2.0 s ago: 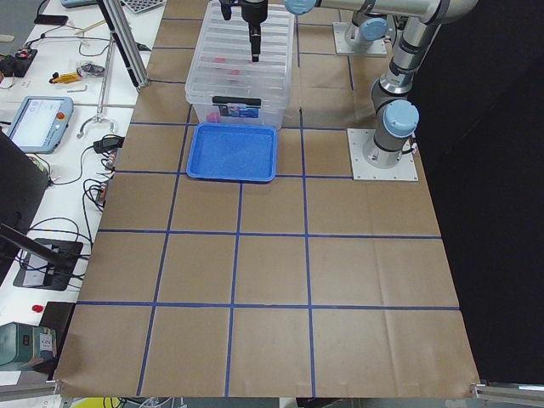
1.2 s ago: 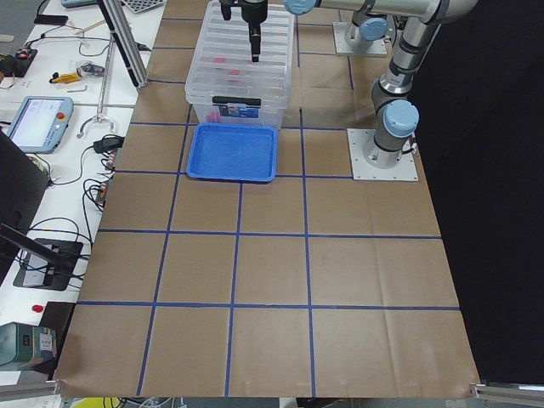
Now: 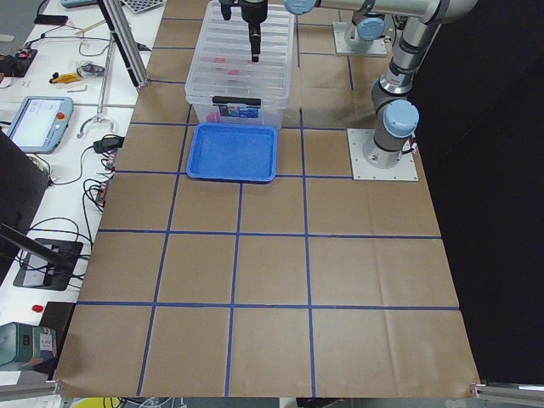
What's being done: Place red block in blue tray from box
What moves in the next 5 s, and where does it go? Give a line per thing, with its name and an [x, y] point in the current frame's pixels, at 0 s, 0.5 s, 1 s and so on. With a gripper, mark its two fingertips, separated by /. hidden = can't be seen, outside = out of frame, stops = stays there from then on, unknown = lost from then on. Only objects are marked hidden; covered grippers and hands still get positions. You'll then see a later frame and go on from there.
clear plastic box lid: [243, 48] [243, 48] [243, 47] [243, 47] [244, 44] [244, 41] [245, 37] [245, 33] [245, 30] [245, 26] [246, 23]
robot's right gripper: outside [259, 3]/outside [262, 8]/outside [262, 8]/outside [263, 6]/outside [263, 2]/outside outside outside outside outside outside

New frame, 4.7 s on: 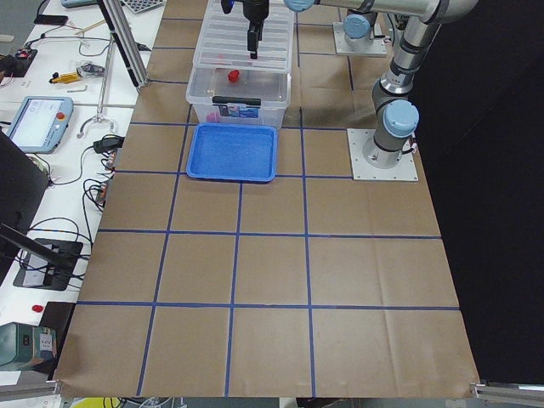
robot's left gripper: [254, 59]/[259, 41] [253, 58]/[263, 42] [248, 59]/[267, 47] [245, 63]/[269, 56] [243, 65]/[268, 63] [238, 65]/[262, 66] [236, 72]/[259, 73] [237, 84]/[259, 84] [237, 96]/[257, 96] [232, 104]/[252, 105] [232, 109]/[252, 109]

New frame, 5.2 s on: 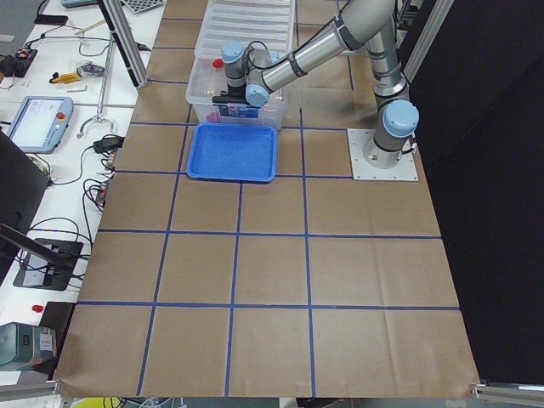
red block: hidden hidden [237, 93] [240, 80] [244, 67] [240, 86] [238, 102] [238, 116] [240, 130] [241, 140] [242, 146]
robot's left gripper: [233, 110]/[251, 110] [236, 109]/[244, 110] [234, 99]/[242, 99] [240, 79]/[248, 80] [241, 69]/[250, 69] [237, 89]/[246, 88] [234, 110]/[244, 110] [237, 118]/[246, 118] [238, 134]/[247, 134] [239, 146]/[247, 146] [239, 151]/[247, 151]

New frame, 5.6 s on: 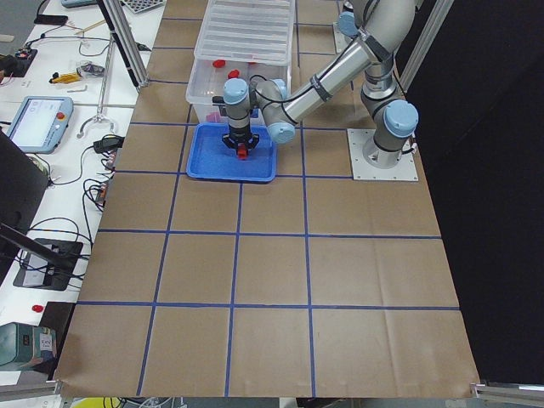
clear plastic box lid: [246, 19] [246, 21] [246, 24] [246, 26] [245, 30] [245, 33] [245, 37] [244, 40] [244, 42] stops
robot's left gripper: [239, 152]/[248, 152] [234, 151]/[252, 151] [231, 149]/[253, 149] [230, 145]/[252, 145] [234, 130]/[257, 128] [240, 108]/[265, 105] [249, 91]/[275, 88] [250, 78]/[275, 71] [251, 67]/[270, 55] [252, 60]/[261, 45] [258, 57]/[260, 40]
robot's right gripper: outside outside outside outside outside outside outside outside [270, 2]/outside stops

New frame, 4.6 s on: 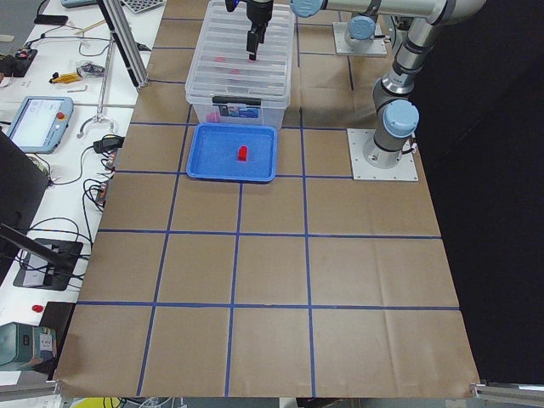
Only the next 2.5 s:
robot's left gripper: [253, 60]/[261, 44] [259, 56]/[261, 40] [264, 56]/[264, 40] stops
robot's right gripper: [270, 6]/outside [269, 6]/outside outside outside stops

